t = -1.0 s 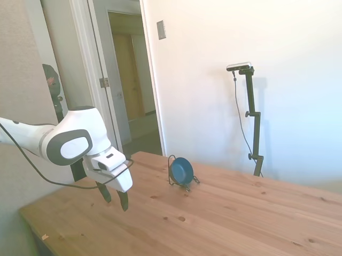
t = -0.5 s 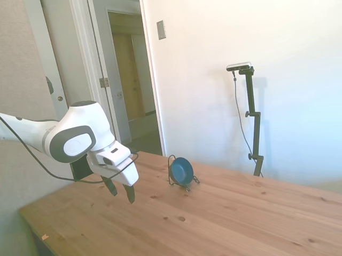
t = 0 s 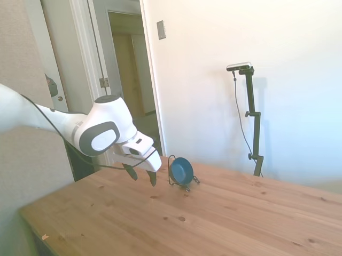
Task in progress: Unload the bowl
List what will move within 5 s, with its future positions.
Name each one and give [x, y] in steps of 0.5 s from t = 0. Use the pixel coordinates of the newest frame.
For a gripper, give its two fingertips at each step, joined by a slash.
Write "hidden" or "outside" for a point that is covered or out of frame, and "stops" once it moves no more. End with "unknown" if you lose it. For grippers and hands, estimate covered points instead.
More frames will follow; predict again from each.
blue bowl: [181, 171] [181, 171] [181, 171] [181, 171] [181, 171] [181, 171] [181, 171] [181, 171] [182, 171] [182, 170] [182, 162]
gripper: [153, 184]/[136, 178] [166, 168]/[150, 164] [172, 165]/[156, 162] [176, 164]/[160, 160] [176, 168]/[159, 162] [178, 168]/[162, 162] [177, 168]/[164, 164] [175, 169]/[169, 167] [170, 167]/[170, 167] [170, 164]/[170, 164] [173, 159]/[173, 159]

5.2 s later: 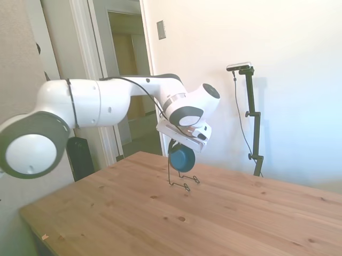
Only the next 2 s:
blue bowl: [182, 158] [160, 176] [143, 194] [147, 206] [148, 207]
gripper: [169, 152]/[169, 152] [145, 160]/[145, 160] [127, 194]/[127, 194] [131, 204]/[131, 204] [133, 208]/[133, 208]

